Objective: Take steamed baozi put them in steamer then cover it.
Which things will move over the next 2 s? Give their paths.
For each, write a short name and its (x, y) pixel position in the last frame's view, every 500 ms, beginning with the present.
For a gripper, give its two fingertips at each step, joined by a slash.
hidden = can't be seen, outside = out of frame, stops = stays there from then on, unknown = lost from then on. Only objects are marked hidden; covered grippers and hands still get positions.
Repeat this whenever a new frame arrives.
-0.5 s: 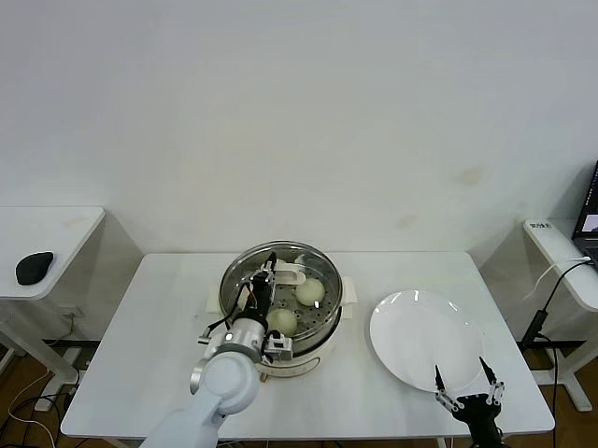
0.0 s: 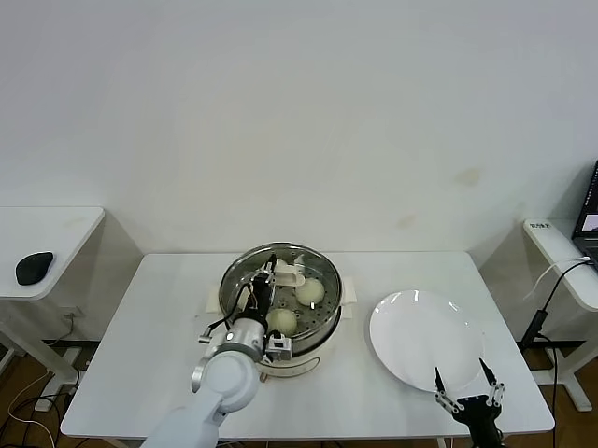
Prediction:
robot's left gripper: (274, 255)/(275, 258) (275, 253)/(277, 264) (262, 249)/(271, 276) (223, 281)/(255, 307) (153, 327)/(200, 332)
robot's right gripper: (482, 360)/(440, 366) (480, 361)/(438, 368) (478, 362)/(436, 369) (470, 364)/(429, 372) (452, 369)/(412, 380)

